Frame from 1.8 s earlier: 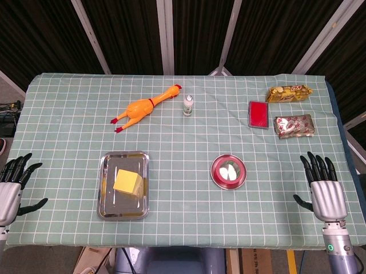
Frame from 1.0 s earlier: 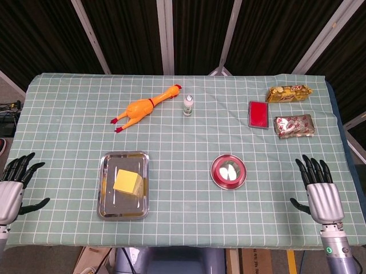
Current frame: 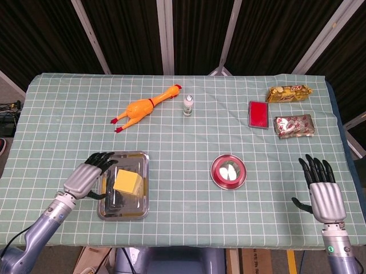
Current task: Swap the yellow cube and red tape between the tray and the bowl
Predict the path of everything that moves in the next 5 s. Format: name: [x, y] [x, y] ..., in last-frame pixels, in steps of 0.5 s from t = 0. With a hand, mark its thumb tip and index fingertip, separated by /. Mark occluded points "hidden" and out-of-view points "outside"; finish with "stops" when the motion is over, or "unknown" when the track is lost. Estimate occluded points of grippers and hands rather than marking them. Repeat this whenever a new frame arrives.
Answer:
yellow cube: [128, 183] [128, 183] [132, 179] [144, 167] [166, 156] [177, 156] stops
left robot hand: [106, 195]/[118, 162] [121, 194]/[133, 163] [125, 188]/[137, 162] [139, 175]/[149, 154] [160, 166]/[172, 144] [174, 175]/[190, 147] [90, 168]/[90, 132] [59, 182]/[53, 147] stops
right robot hand: [292, 198]/[299, 159] [294, 197]/[303, 158] [294, 197]/[303, 158] [295, 195]/[304, 156] [298, 193]/[308, 154] [298, 194]/[308, 155] [273, 202]/[277, 162] [240, 192]/[237, 152] [237, 190]/[232, 152] [234, 189]/[227, 153] [232, 186]/[224, 155]

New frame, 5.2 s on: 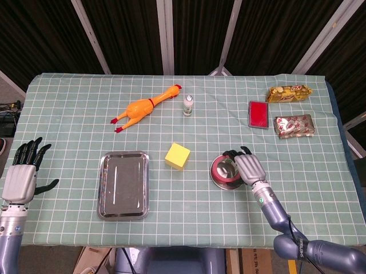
yellow cube: [177, 156] [177, 156] [177, 156] [177, 156] [177, 156] [177, 156] [177, 157] [177, 158] [181, 156] [208, 158] [225, 166]
red tape roll: [226, 170] [217, 183] [192, 200] [182, 197] stops
left robot hand: [58, 180]/[51, 144] [55, 178]/[46, 143] [53, 176]/[43, 141] [51, 175]/[41, 140] [52, 175]/[41, 140] [50, 174]/[39, 139] stops
right robot hand: [230, 185]/[223, 154] [219, 199]/[212, 167] [196, 216]/[185, 186] [185, 212]/[174, 180] [188, 206]/[177, 167] [190, 183]/[184, 144] [180, 176]/[177, 142] [175, 172]/[174, 144] [179, 168]/[180, 144] [206, 171]/[208, 146] [223, 179]/[224, 154]

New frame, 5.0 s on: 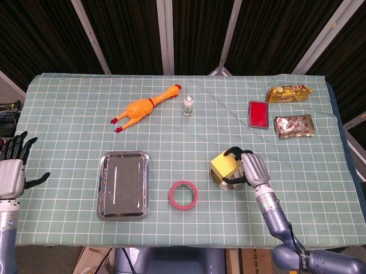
red tape roll: [184, 195] [184, 195] [184, 195] [184, 195] [184, 195] [184, 195] [184, 195] [184, 195] [182, 192] [147, 177] [119, 178]
left robot hand: [50, 173]/[37, 138] [51, 174]/[39, 139] [62, 177]/[55, 142] [104, 187]/[112, 151] [152, 205]/[171, 172] [173, 210]/[198, 183] [175, 212]/[200, 188] [176, 212]/[201, 190] [177, 207]/[197, 186] [144, 193]/[161, 169] [116, 193]/[130, 169]
right robot hand: [223, 179]/[224, 154] [232, 179]/[233, 151] [250, 182]/[255, 142] [294, 202]/[306, 160] [307, 205]/[321, 163] [305, 204]/[321, 163] [307, 203]/[325, 163] [308, 202]/[327, 162] [307, 201]/[326, 162] [305, 203]/[324, 162] [304, 202]/[323, 162]

